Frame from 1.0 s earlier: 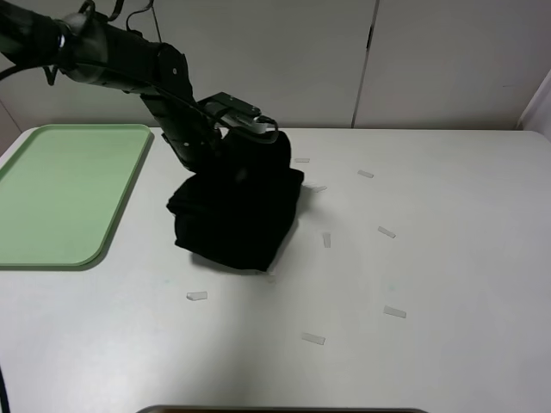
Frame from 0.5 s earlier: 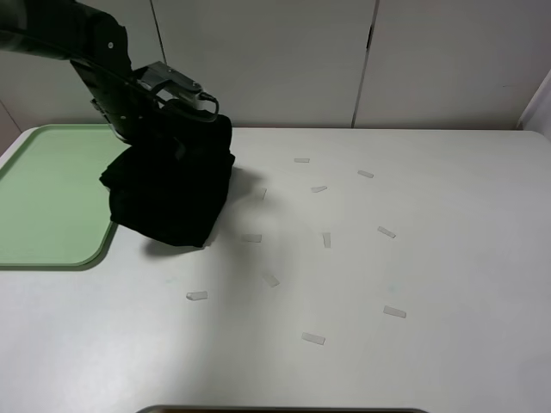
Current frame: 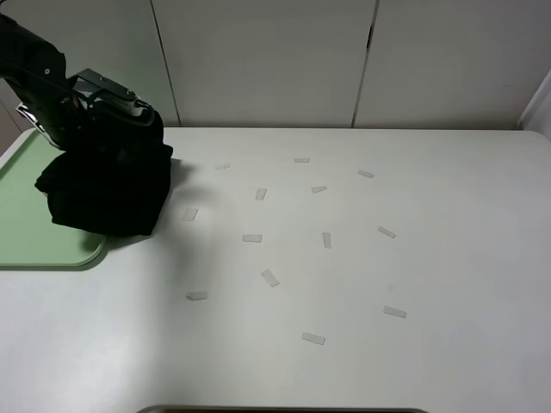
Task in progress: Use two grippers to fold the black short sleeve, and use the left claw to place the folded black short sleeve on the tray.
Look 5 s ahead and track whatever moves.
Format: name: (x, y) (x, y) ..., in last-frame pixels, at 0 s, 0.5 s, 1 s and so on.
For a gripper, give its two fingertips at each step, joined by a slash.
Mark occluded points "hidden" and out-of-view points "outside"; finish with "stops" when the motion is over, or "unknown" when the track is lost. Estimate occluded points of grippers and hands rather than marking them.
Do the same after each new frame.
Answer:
folded black shirt: (109, 179) (78, 180) (52, 181) stops
left gripper: (123, 158)/(118, 151) (91, 163)/(86, 156) (65, 166)/(60, 158) (58, 162)/(52, 151) (55, 155)/(43, 132) (72, 146)/(55, 129) (102, 161)/(81, 141) (102, 159)/(82, 139) outside outside outside

